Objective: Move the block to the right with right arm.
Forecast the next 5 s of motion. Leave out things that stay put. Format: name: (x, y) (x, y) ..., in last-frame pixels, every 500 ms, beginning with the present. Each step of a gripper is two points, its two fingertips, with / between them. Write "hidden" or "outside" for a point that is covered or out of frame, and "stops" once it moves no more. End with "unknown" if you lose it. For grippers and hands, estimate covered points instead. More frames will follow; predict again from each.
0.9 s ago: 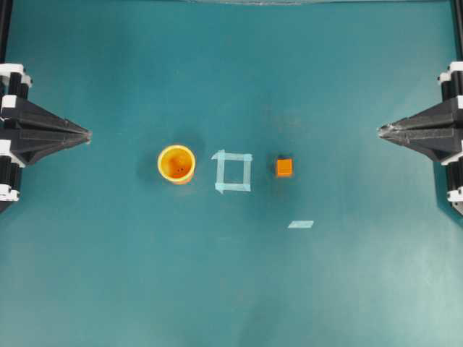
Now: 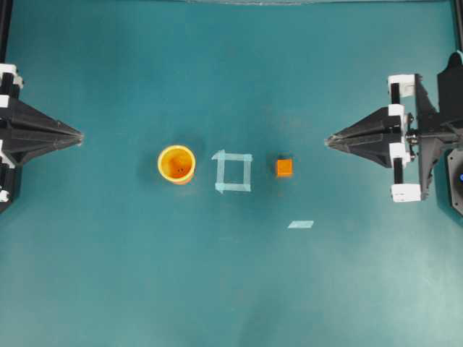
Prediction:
orange block: (284, 167) (284, 167) (284, 167) (284, 167) (283, 167) (291, 163) (305, 157) (319, 150) (362, 150) (413, 152) (457, 153)
robot's left gripper: (79, 127)/(78, 135) (79, 127)/(78, 135) (80, 128)/(79, 136) (81, 129)/(80, 137) (82, 130)/(81, 138) (83, 131)/(82, 139) (82, 131)/(81, 138) (82, 130)/(81, 138) (82, 130)/(81, 138) (83, 137)/(82, 144) (72, 131)/(71, 139)
robot's right gripper: (334, 151)/(334, 134) (319, 146)/(319, 130) (285, 167)/(291, 124) (280, 183)/(283, 140) (278, 188)/(282, 148) (277, 181)/(280, 149) (290, 171)/(293, 137) (303, 166)/(308, 131) (378, 158)/(383, 122) (437, 166)/(440, 130) (462, 168)/outside

